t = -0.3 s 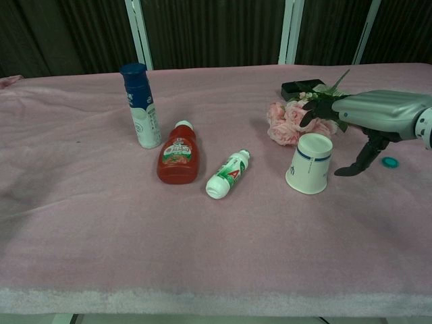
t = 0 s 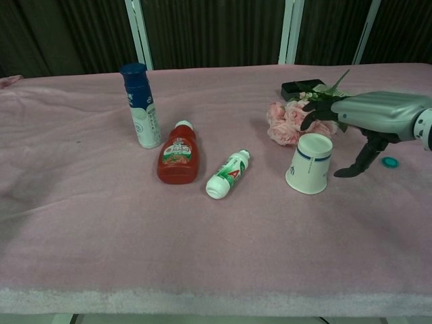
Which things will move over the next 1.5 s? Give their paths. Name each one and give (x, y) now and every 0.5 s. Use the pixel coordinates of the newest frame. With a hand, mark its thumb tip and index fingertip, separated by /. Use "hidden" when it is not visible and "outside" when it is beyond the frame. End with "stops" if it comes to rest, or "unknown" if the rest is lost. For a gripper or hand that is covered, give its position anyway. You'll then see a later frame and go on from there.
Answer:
white paper cup: (309, 165) (321, 158) (369, 151) (396, 150)
robot hand: (335, 175)/(302, 129) (338, 165)/(315, 127) (383, 157)/(363, 123) (414, 157)/(386, 113)

